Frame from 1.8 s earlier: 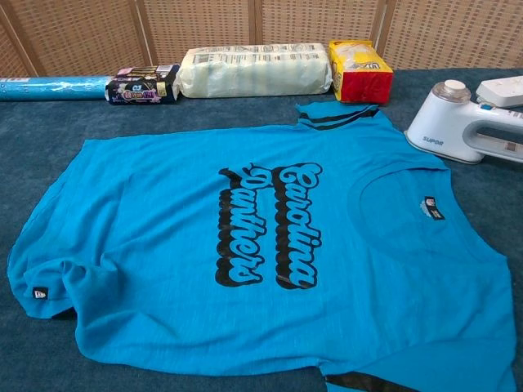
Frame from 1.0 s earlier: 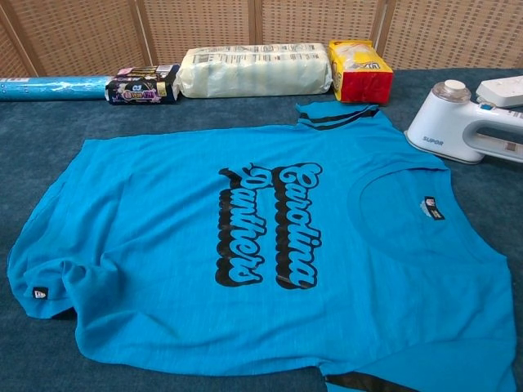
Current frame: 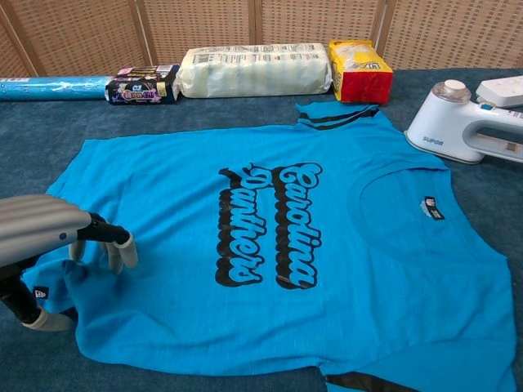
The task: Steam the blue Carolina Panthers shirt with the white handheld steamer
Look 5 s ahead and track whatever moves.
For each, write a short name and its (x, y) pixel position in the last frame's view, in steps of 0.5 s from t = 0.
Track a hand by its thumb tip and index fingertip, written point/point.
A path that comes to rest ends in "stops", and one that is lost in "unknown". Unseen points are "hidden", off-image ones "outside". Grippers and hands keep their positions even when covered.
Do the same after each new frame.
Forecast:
white handheld steamer: (467, 127) (467, 127) (467, 127) (467, 127) (467, 127) (467, 127) (467, 127) (467, 127) (467, 127) (467, 122) (466, 109)
left robot hand: (69, 323)/(132, 264) (67, 301)/(101, 278) (60, 296)/(82, 286) (58, 302)/(79, 293) (61, 303)/(82, 295) (64, 301)/(85, 293) stops
right robot hand: outside outside outside outside outside (497, 122)/(498, 62) (494, 128)/(491, 80) (492, 132)/(487, 94) (492, 134)/(489, 106) (492, 129)/(497, 106) (487, 118)/(502, 95)

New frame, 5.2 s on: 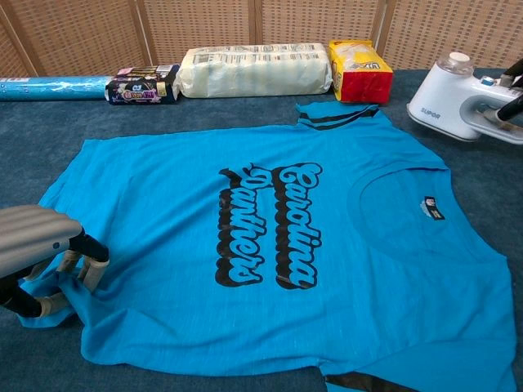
white handheld steamer: (466, 101) (445, 90) (410, 122) (369, 149) (348, 166) (324, 171) (309, 174) (323, 175) (336, 174) (319, 173) (321, 175)
left robot hand: (68, 298)/(87, 291) (65, 292)/(85, 283) (68, 287)/(88, 280) (69, 287)/(88, 280) (66, 289)/(86, 282) (64, 290)/(83, 283) (60, 289)/(80, 281) (62, 289)/(81, 281) (62, 289)/(81, 281) (60, 288)/(79, 280) (58, 288)/(78, 279)
right robot hand: (485, 113)/(503, 88) (463, 104)/(467, 77) (426, 132)/(435, 101) (384, 158)/(389, 127) (365, 172)/(369, 141) (342, 178)/(344, 147) (327, 180)/(330, 149) (341, 182)/(344, 151) (354, 182)/(356, 151) (338, 181)/(340, 149) (341, 183)/(342, 152)

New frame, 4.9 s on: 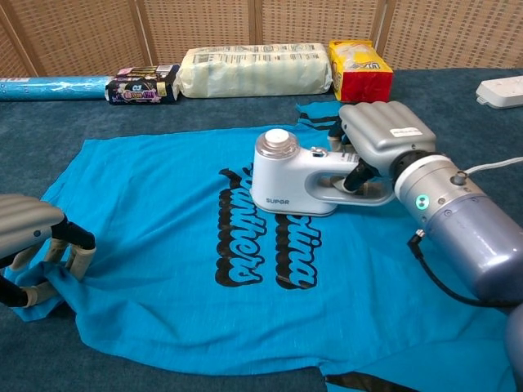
white handheld steamer: (314, 176) (346, 175) (364, 175) (340, 182) (328, 190) (339, 190) (342, 173) (344, 174) (345, 190) (354, 205) (356, 181)
right robot hand: (333, 183)/(335, 152) (365, 185)/(368, 154) (383, 185)/(386, 154) (358, 190)/(361, 158) (346, 198)/(348, 165) (357, 198)/(359, 166) (361, 181)/(362, 150) (364, 184)/(363, 154) (365, 199)/(364, 167) (374, 213)/(372, 179) (377, 191)/(374, 160)

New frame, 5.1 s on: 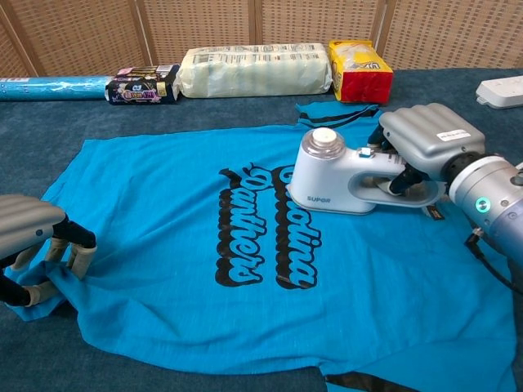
white handheld steamer: (357, 175) (358, 182) (364, 203) (377, 220) (396, 180) (434, 119) (451, 105) (457, 110) (455, 116) stops
left robot hand: (58, 287)/(78, 278) (60, 288)/(80, 279) (62, 288)/(83, 279) (63, 289)/(83, 280) (59, 285)/(80, 276) (53, 288)/(73, 278) (51, 289)/(71, 279) (51, 290)/(71, 281) (51, 290)/(71, 281) (46, 287)/(73, 270) (25, 284)/(81, 232)
right robot hand: (378, 185)/(374, 155) (380, 193)/(374, 162) (387, 210)/(378, 177) (402, 230)/(390, 196) (418, 188)/(413, 153) (453, 127)/(458, 97) (468, 112)/(477, 85) (473, 116)/(483, 90) (471, 127)/(479, 94) (472, 128)/(475, 79) (476, 126)/(475, 72)

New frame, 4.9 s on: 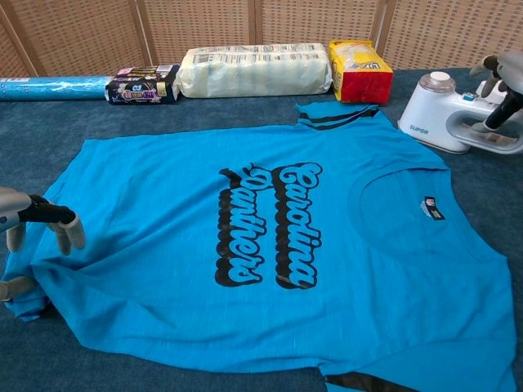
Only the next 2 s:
left robot hand: (34, 283)/(80, 247) (8, 280)/(64, 198) (0, 260)/(10, 174) outside outside
right robot hand: (472, 127)/(472, 73) (484, 125)/(481, 70) (489, 127)/(483, 73) outside outside

